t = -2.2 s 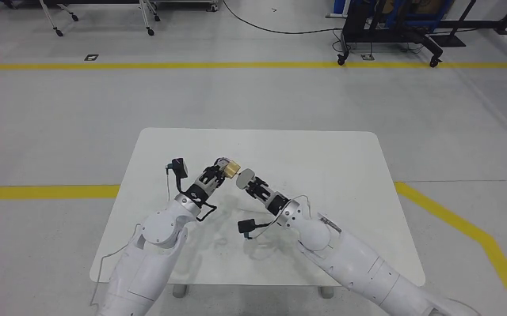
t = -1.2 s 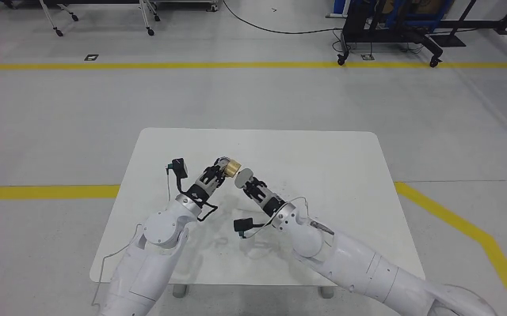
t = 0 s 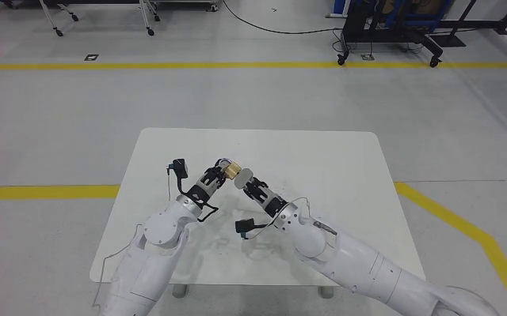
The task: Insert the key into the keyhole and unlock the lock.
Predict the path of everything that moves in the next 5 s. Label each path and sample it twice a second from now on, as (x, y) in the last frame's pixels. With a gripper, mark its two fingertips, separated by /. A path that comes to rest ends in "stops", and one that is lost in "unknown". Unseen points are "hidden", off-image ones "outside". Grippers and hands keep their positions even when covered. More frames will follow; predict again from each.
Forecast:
robot's right gripper: (242, 173)/(237, 172) (243, 174)/(239, 173) (240, 174)/(240, 174) (240, 172)/(238, 172) (243, 177)/(242, 175) (250, 190)/(251, 190) (245, 209)/(245, 208) (244, 191)/(244, 191) (241, 188)/(241, 187) (247, 193)/(256, 174) (245, 187)/(250, 173)

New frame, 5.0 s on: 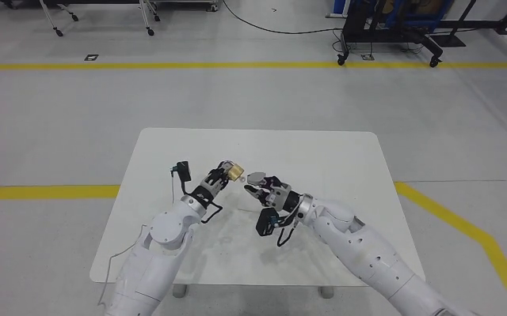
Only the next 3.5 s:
brass padlock: (233, 171) (234, 171) (237, 175) (239, 176) (245, 179) (250, 181) (256, 184) (254, 185)
small silver key: (241, 178) (242, 179) (246, 183) (249, 182) (253, 185) (257, 188) (261, 190) (259, 194)
robot's left gripper: (233, 162)/(233, 162) (234, 164)/(234, 164) (239, 167)/(239, 167) (241, 169)/(241, 169) (240, 167)/(240, 167) (243, 173)/(243, 173) (251, 183)/(266, 174) (213, 144)/(238, 139)
robot's right gripper: (245, 187)/(250, 173) (240, 183)/(241, 178) (244, 183)/(244, 183) (247, 181)/(248, 180) (251, 185)/(258, 170) (291, 194)/(326, 155) (301, 194)/(339, 156) (357, 174)/(404, 148)

